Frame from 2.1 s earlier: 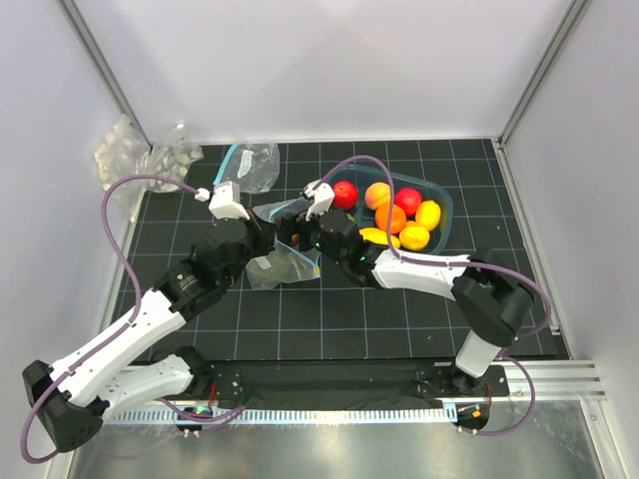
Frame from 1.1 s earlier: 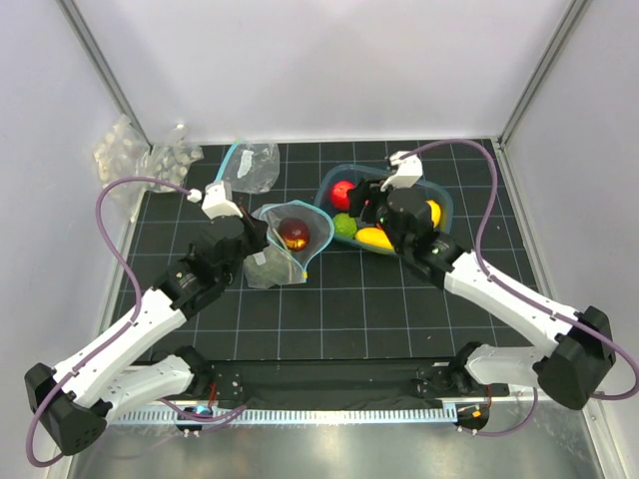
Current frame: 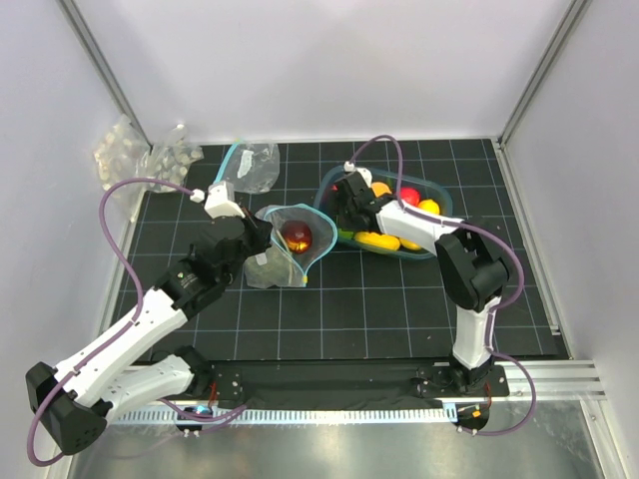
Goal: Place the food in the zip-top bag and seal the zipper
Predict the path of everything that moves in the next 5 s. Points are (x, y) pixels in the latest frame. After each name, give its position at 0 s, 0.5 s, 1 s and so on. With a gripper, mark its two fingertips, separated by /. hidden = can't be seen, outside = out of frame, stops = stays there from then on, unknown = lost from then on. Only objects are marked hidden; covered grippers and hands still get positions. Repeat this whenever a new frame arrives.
clear zip-top bag with blue zipper: (288, 245) (288, 245) (288, 245) (285, 247) (283, 247) (286, 248) (285, 249) (281, 250) (312, 246) (297, 251) (296, 254)
dark red apple: (297, 237) (297, 237) (297, 237) (297, 237) hidden (297, 238) (295, 238) (292, 240) (327, 237) (305, 237) (299, 241)
bumpy green fruit: (345, 228) (355, 214) (332, 225) (315, 227) (304, 240) (304, 253) (301, 255) (297, 257) (323, 256) (306, 265) (311, 264)
grey-green melon: (268, 266) (268, 266) (268, 266) (268, 266) (268, 266) (266, 266) (265, 266) (263, 266) (309, 255) (287, 270) (291, 284)
robot's right gripper: (331, 226)/(354, 227) (346, 210)/(370, 212) (327, 230)/(347, 218) (316, 239)/(335, 223) (278, 227)/(307, 213) (306, 219)/(333, 207) (315, 223)/(339, 217) (323, 242)/(330, 241) (342, 234)/(343, 234) (317, 242)/(317, 242) (327, 234)/(331, 233)

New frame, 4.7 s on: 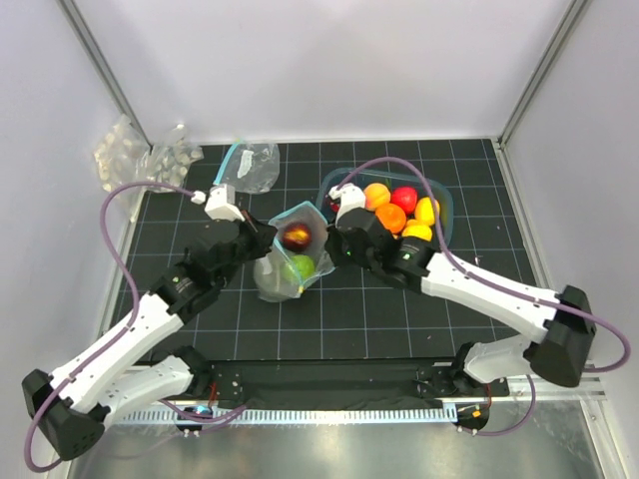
dark red apple: (296, 237) (293, 242) (270, 239) (268, 241) (268, 241) (268, 241) (268, 241) (268, 241) (268, 241) (271, 241) (283, 242)
bumpy green fruit: (300, 268) (309, 260) (292, 250) (288, 246) (288, 245) (288, 245) (288, 245) (288, 245) (288, 246) (291, 247) (300, 253)
long yellow mango: (379, 241) hidden hidden (379, 241) (379, 241) (379, 241) (380, 244) (386, 247) (393, 244) (396, 235) (370, 232)
orange: (390, 218) (390, 218) (390, 218) hidden hidden (388, 219) hidden hidden hidden (389, 244) (390, 244)
round yellow fruit: (416, 234) (416, 234) (416, 234) hidden hidden (417, 237) (419, 244) (422, 246) stops
grey-green melon: (279, 276) (288, 286) (269, 283) stops
robot's left gripper: (273, 226)/(273, 226) (258, 225)/(258, 225) (252, 224)/(252, 224) (250, 223)/(250, 223) (250, 223)/(250, 223) (252, 223)/(252, 223) (252, 223)/(252, 223) (252, 223)/(252, 223) (253, 223)/(253, 223) (254, 223)/(254, 223) (274, 224)/(274, 224)
robot's right gripper: (327, 246)/(328, 245) (319, 236)/(342, 229) (334, 232)/(359, 226) (358, 212)/(384, 211) (358, 218)/(392, 224) (366, 227)/(394, 245) (368, 233)/(392, 249) (373, 235)/(399, 253) (388, 234)/(408, 250) (396, 224)/(415, 242) (361, 219)/(381, 223)

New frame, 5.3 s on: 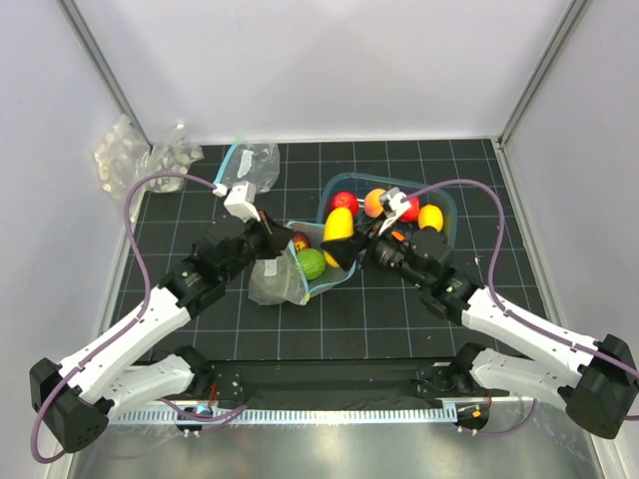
clear zip-top bag with blue zipper: (297, 264) (296, 264) (294, 261) (294, 260) (293, 258) (286, 258) (285, 259) (289, 258) (307, 257) (276, 260) (274, 261)
dark red apple: (298, 244) (298, 244) (296, 239) hidden (288, 239) (278, 242) (275, 242) (283, 243) (315, 245) hidden hidden
bumpy green fruit: (310, 263) (310, 263) hidden hidden (298, 254) (295, 252) (295, 252) (300, 253) (320, 250) (275, 250) (274, 251)
long yellow mango: (338, 237) (314, 249) (307, 242) (312, 249) (316, 259) (310, 259) (306, 261) (308, 267) (319, 275) (273, 280) (273, 281)
grey-green melon: (274, 282) (274, 282) (279, 280) (278, 280) (276, 281) (270, 283) (269, 283) (274, 284) (306, 288) (251, 273) (246, 273)
robot's left gripper: (291, 230)/(291, 230) (290, 228)/(290, 228) (287, 227)/(287, 227) (289, 228)/(289, 228) (276, 226)/(276, 226) (268, 223)/(268, 223) (267, 223)/(267, 223) (267, 224)/(267, 224) (276, 226)/(276, 226) (266, 225)/(266, 225) (264, 225)/(264, 225)
robot's right gripper: (323, 241)/(341, 229) (302, 259)/(319, 242) (292, 249)/(312, 234) (289, 246)/(317, 229) (300, 242)/(328, 229) (318, 240)/(347, 231) (319, 239)/(345, 232) (329, 240)/(329, 240) (340, 231)/(341, 231) (311, 245)/(337, 236) (362, 204)/(393, 206)

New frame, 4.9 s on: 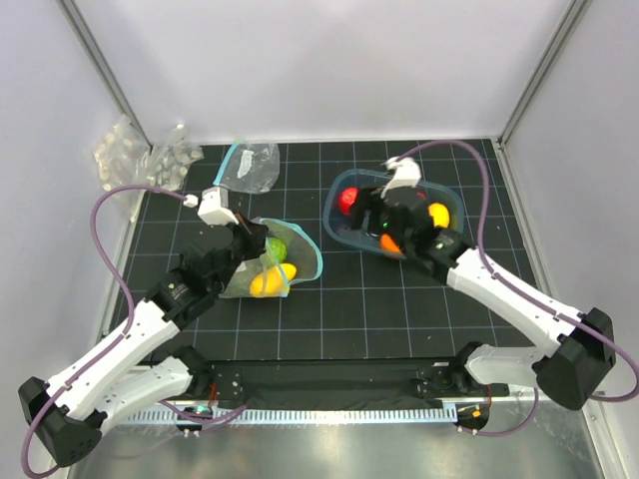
clear zip-top bag with blue zipper: (274, 260) (275, 261) (278, 262) (278, 262) (278, 262) (277, 264) (279, 264) (294, 266) stops
dark red apple: hidden hidden hidden hidden hidden hidden (283, 241) (300, 241) hidden hidden (302, 239)
long yellow mango: (273, 280) (273, 281) (274, 283) (274, 283) (274, 284) (275, 287) (287, 286) (303, 290) (306, 290) (306, 285) (306, 282)
round bright red fruit: (351, 202) (350, 203) (347, 202) (359, 206) (331, 229) (304, 251) (299, 255) (307, 254) stops
grey-green melon: (246, 273) (247, 273) (249, 273) (249, 273) (249, 273) (249, 273) (253, 273) (274, 273) stops
robot's left gripper: (264, 225)/(264, 225) (268, 227)/(268, 227) (273, 229)/(273, 229) (273, 229)/(273, 229) (274, 228)/(274, 228) (277, 229)/(277, 229) (281, 230)/(281, 230) (296, 233)/(296, 233) (306, 235)/(306, 235) (300, 232)/(300, 232) (296, 231)/(296, 231)
robot's right gripper: (350, 210)/(381, 209) (350, 206)/(383, 209) (337, 197)/(367, 198) (347, 203)/(375, 205) (315, 230)/(343, 223) (290, 263)/(316, 243) (288, 265)/(314, 245) (290, 264)/(316, 244) (291, 264)/(318, 244) (293, 255)/(321, 240) (296, 252)/(326, 236)

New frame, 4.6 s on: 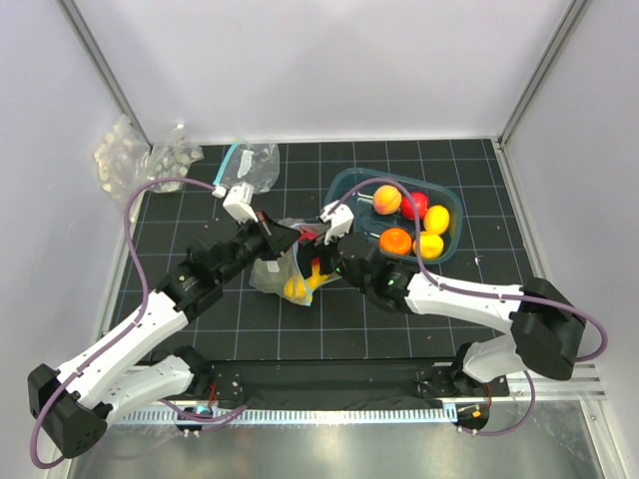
clear zip-top bag with blue zipper: (294, 263) (296, 262) (297, 262) (281, 255) (280, 252) (305, 252) (317, 254) (307, 258) (312, 264) stops
dark red apple: hidden (302, 239) (300, 243) (280, 237) (272, 235) hidden hidden hidden hidden hidden hidden
bumpy green fruit: hidden hidden hidden (301, 242) (293, 239) (312, 246) hidden hidden hidden (334, 271) hidden
long yellow mango: (306, 282) (306, 282) (302, 282) (296, 272) (293, 269) (322, 271) (333, 276) (314, 280) (312, 286) (317, 287) (318, 286)
round bright red fruit: (310, 245) (310, 251) (307, 253) (290, 241) (283, 239) (300, 241) (313, 243) (310, 245) (312, 246) (311, 249) (309, 250)
grey-green melon: (274, 271) (274, 271) (272, 270) (266, 270) (263, 272) (299, 281) (317, 285) (300, 284) (305, 291) stops
robot's left gripper: (299, 231)/(299, 231) (295, 231)/(295, 231) (285, 230)/(285, 230) (260, 226)/(260, 226) (249, 226)/(249, 226) (277, 225)/(277, 225) (301, 230)/(301, 230) (311, 234)/(311, 234) stops
robot's right gripper: (294, 254)/(323, 239) (300, 253)/(328, 238) (316, 238)/(345, 229) (319, 242)/(339, 239) (318, 247)/(328, 245) (346, 232)/(346, 232) (328, 242)/(328, 241) (315, 250)/(316, 250) (307, 253)/(315, 248) (297, 257)/(319, 245) (307, 251)/(314, 248)

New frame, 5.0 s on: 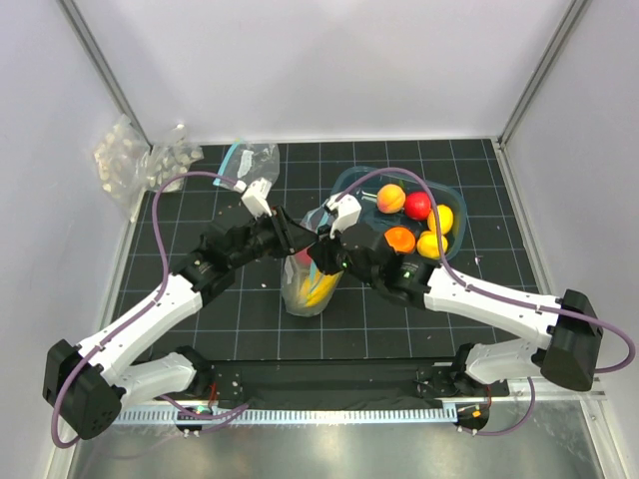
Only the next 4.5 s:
clear zip-top bag with blue zipper: (312, 262) (326, 256) (336, 252) (345, 250) (345, 249) (341, 257) (328, 269) (297, 276) (300, 273) (307, 273)
bumpy green fruit: hidden hidden hidden hidden hidden hidden (352, 276) (319, 282) hidden (327, 276)
long yellow mango: (318, 285) (337, 276) (347, 274) (356, 273) (356, 273) (345, 275) (321, 279) (289, 289) (298, 288) (302, 294)
round bright red fruit: (309, 250) (323, 240) (334, 236) (344, 235) (344, 235) (340, 238) (327, 247) (293, 259) (295, 259) (301, 260)
grey-green melon: (305, 291) (316, 285) (325, 283) (333, 281) (333, 281) (329, 288) (317, 299) (291, 309) (296, 309) (297, 310)
robot's left gripper: (310, 236)/(317, 235) (296, 231)/(320, 232) (323, 247)/(342, 276) (332, 267)/(345, 302) (341, 272)/(353, 301) (347, 275)/(350, 279) (292, 270)/(292, 270) (267, 283)/(267, 283) (279, 287)/(279, 287) (291, 295)/(291, 295)
robot's right gripper: (309, 251)/(314, 249) (333, 239)/(333, 239) (355, 229)/(356, 229) (360, 230)/(361, 230) (359, 230)/(360, 230) (357, 231)/(358, 231) (323, 242)/(324, 241) (308, 251)/(322, 244) (300, 290)/(305, 269) (291, 310)/(290, 291)

